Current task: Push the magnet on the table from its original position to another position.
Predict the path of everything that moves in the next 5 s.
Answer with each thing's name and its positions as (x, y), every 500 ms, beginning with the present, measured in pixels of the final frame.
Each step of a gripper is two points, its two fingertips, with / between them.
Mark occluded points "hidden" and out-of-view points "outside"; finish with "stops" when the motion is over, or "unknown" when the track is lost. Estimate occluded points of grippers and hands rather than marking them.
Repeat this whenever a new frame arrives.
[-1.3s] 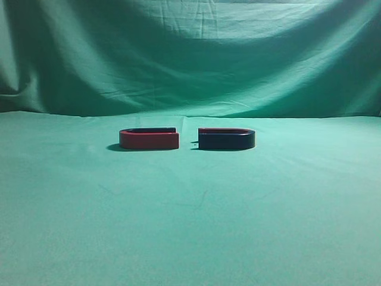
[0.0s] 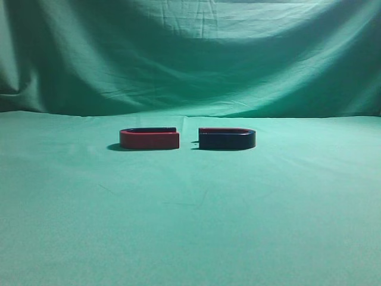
red and blue horseshoe magnet: (226, 138) (226, 138) (226, 138) (226, 138) (226, 138) (224, 138) (217, 138) (210, 138) (206, 138) (202, 138) (201, 138)
robot's right gripper: outside outside outside (360, 27)/(360, 27) (291, 102)/(291, 102) (275, 134)/(275, 134) (261, 138)/(261, 138) (246, 137)/(246, 137) (234, 121)/(234, 121) (243, 12)/(243, 12) outside

